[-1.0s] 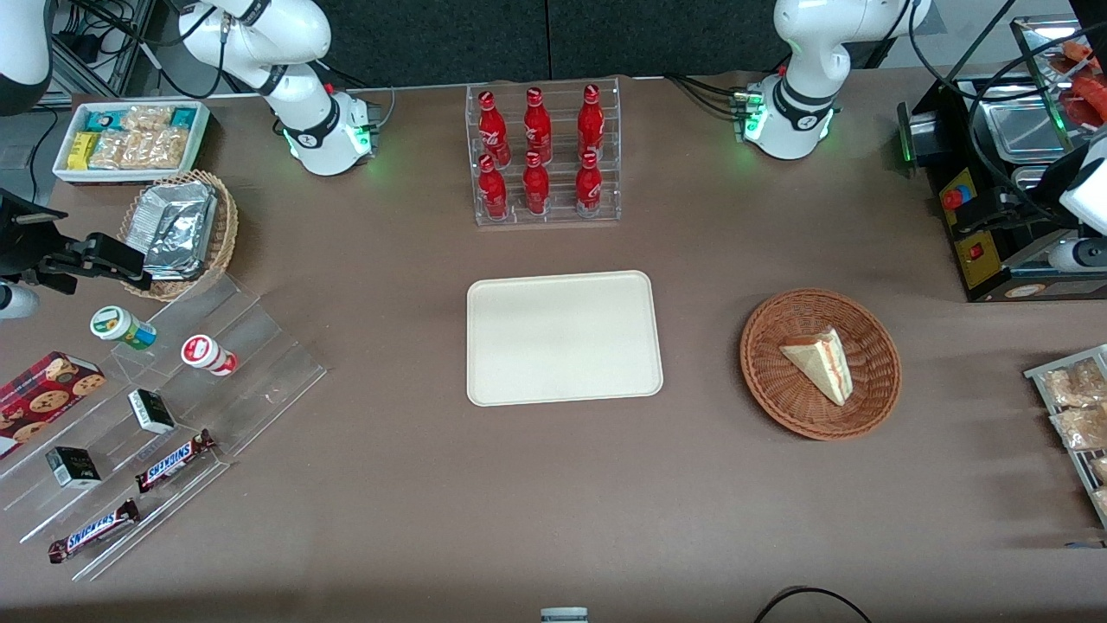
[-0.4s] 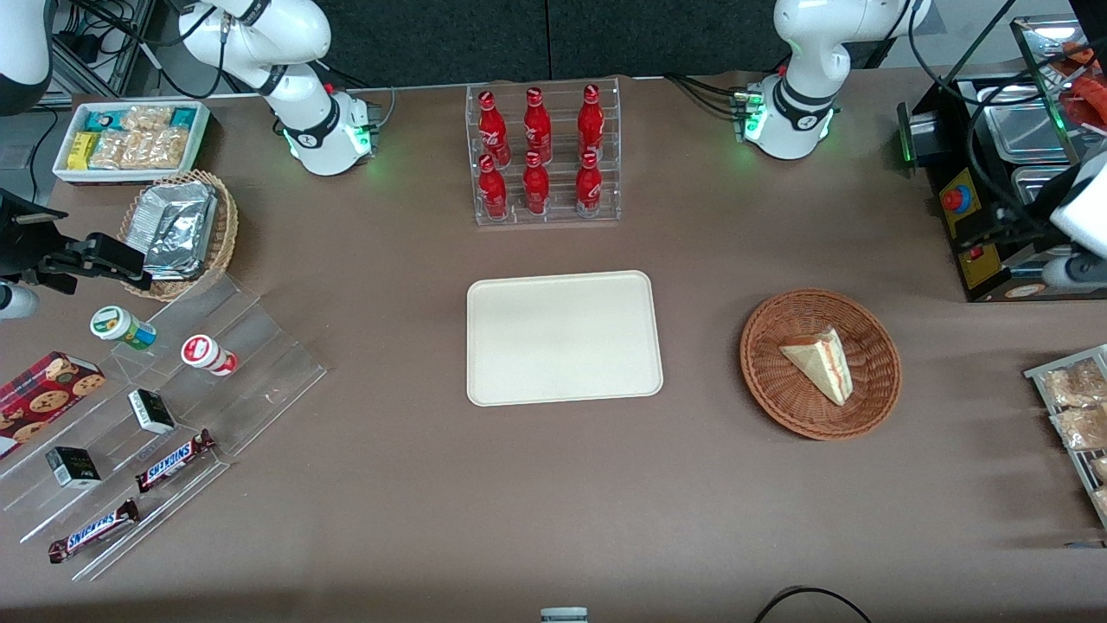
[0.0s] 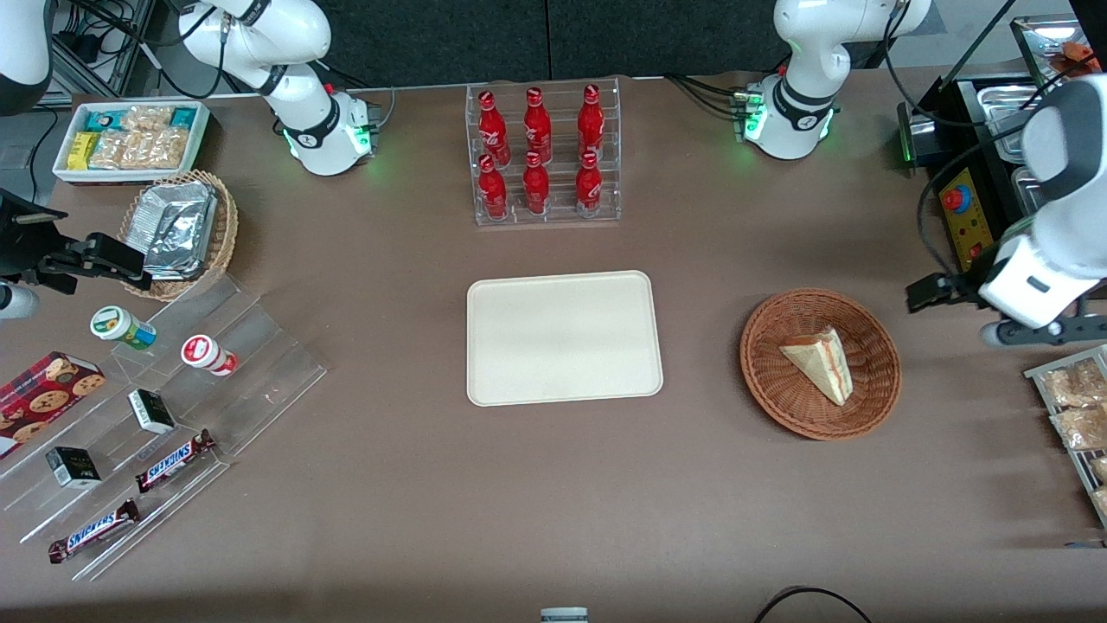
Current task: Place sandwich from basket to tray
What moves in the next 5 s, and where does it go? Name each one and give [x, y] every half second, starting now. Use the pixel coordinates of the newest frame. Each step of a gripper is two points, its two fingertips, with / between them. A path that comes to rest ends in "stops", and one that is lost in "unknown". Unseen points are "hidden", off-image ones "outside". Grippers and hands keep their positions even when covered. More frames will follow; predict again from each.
triangular sandwich: [822, 363] [822, 363] [822, 363] [822, 363] [822, 365] [821, 365] [813, 357] [727, 342] [644, 336] [595, 339] [565, 340]
gripper: [916, 305]/[979, 300] [851, 346]/[899, 329] [822, 350]/[864, 330] [812, 356]/[851, 333] [807, 357]/[840, 337] [820, 356]/[832, 350] [843, 337]/[852, 334] [713, 310]/[722, 308] [608, 297]/[616, 297] [567, 303]/[574, 304] [562, 319]/[569, 319]

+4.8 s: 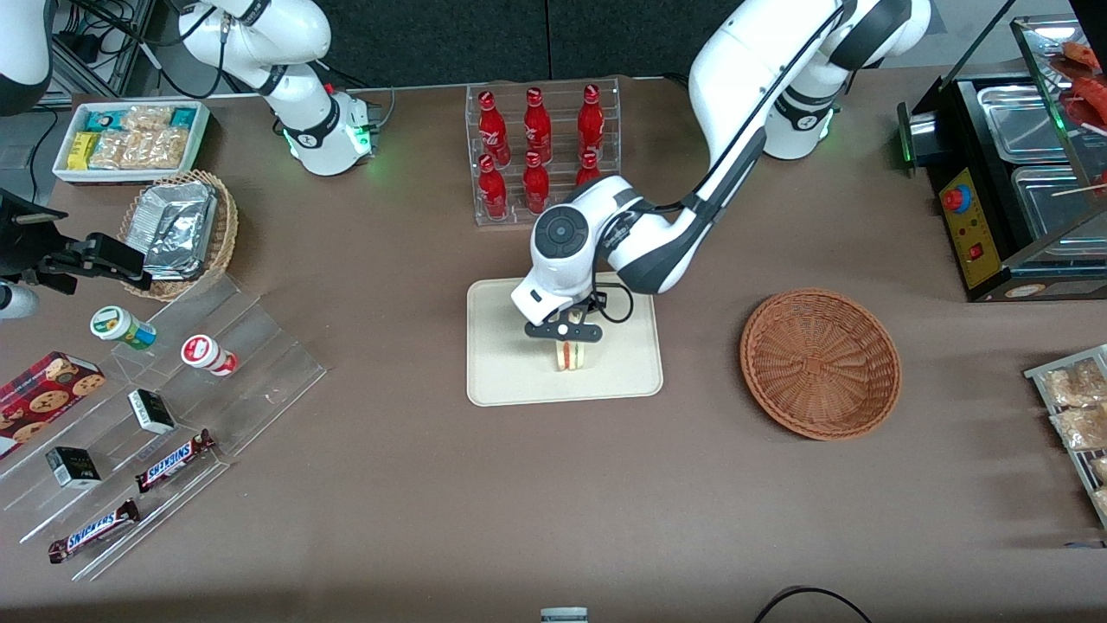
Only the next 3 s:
gripper: [567, 314]/[575, 314] [556, 318]/[568, 319] [539, 320]/[583, 321] [588, 329]/[643, 319] [691, 345]/[748, 322] [793, 312]/[859, 295] [882, 272]/[954, 267]

